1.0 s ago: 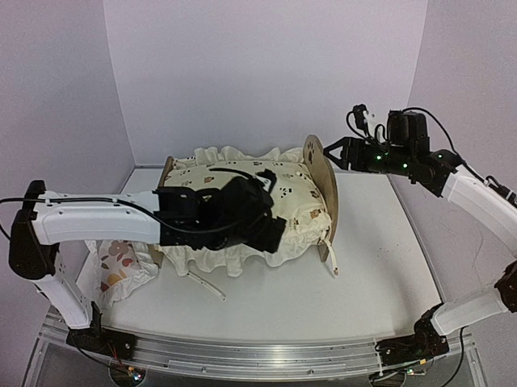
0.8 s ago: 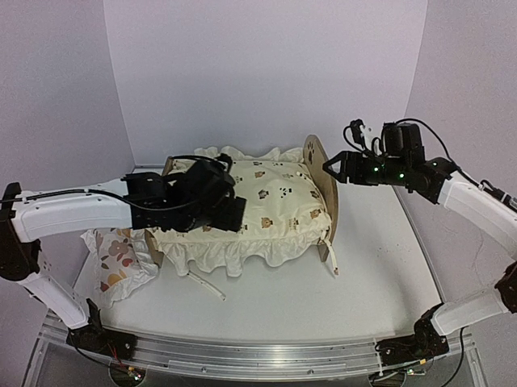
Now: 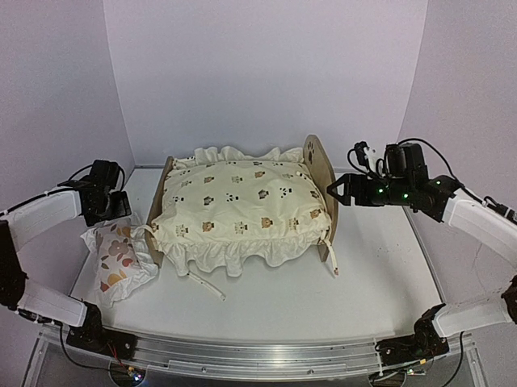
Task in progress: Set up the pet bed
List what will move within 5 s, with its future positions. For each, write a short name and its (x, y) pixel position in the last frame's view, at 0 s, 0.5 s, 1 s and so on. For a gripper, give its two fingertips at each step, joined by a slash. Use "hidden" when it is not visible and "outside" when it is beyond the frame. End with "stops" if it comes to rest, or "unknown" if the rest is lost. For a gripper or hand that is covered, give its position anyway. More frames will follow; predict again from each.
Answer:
small ruffled floral pillow: (120, 261) (121, 262) (122, 250) (130, 207) (173, 189) (198, 179) (209, 176) (246, 165) (288, 160) (294, 166) (296, 164)
robot's left gripper: (97, 216)/(123, 208) (111, 234)/(127, 228) (116, 233)/(116, 233) (116, 156)/(116, 156) (162, 133)/(162, 132) (199, 143)/(199, 143) (194, 150)/(197, 148) (164, 148)/(185, 141) (152, 170)/(175, 166) (152, 170)/(175, 167) (148, 172)/(171, 170)
robot's right gripper: (328, 190)/(349, 192) (327, 192)/(348, 193) (325, 195)/(347, 197) (324, 195)/(345, 197) (281, 171)/(297, 182) (213, 185)/(231, 195) (205, 187)/(205, 188) (270, 158)/(270, 158) (300, 157)/(301, 158) (305, 154)/(318, 165) (327, 147)/(351, 156)

